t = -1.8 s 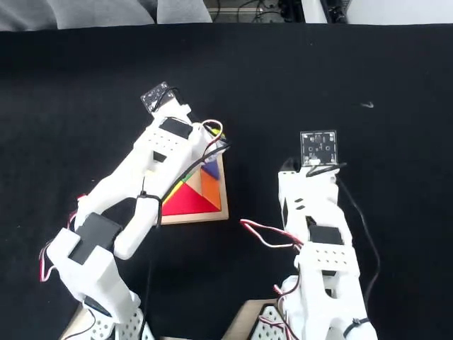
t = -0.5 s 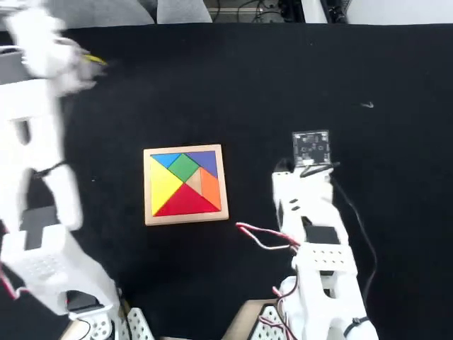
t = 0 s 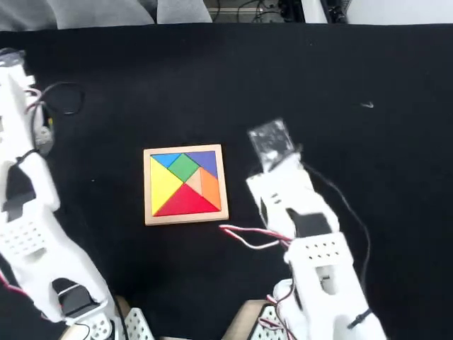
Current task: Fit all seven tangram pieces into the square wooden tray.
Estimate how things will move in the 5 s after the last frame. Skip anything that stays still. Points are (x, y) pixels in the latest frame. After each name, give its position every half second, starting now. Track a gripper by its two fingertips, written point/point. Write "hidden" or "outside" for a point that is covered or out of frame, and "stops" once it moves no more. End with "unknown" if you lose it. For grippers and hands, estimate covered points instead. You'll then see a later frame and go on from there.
left gripper: (48, 130)/(42, 131) (75, 168)/(69, 166) (120, 195)/(115, 193) (138, 189)/(132, 187) (127, 149)/(120, 147) (101, 106)/(92, 105) (80, 137)/(72, 138) (91, 159)/(86, 160) (107, 162)/(101, 162) (112, 169)/(103, 169) (122, 196)/(95, 192)
right gripper: (258, 170)/(263, 167) (221, 157)/(226, 154) (238, 167)/(243, 164) (237, 178)/(243, 176) (251, 151)/(257, 149) (271, 120)/(277, 118) (280, 141)/(286, 139) (293, 155)/(299, 155) (276, 162)/(282, 161) (272, 168)/(278, 167) (272, 187)/(277, 185)

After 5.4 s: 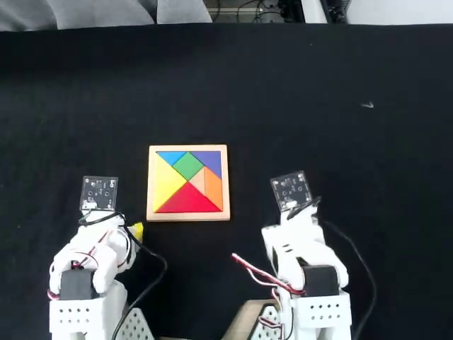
left gripper: (141, 223)/(108, 218) (129, 223)/(106, 219) (117, 224)/(105, 221) stops

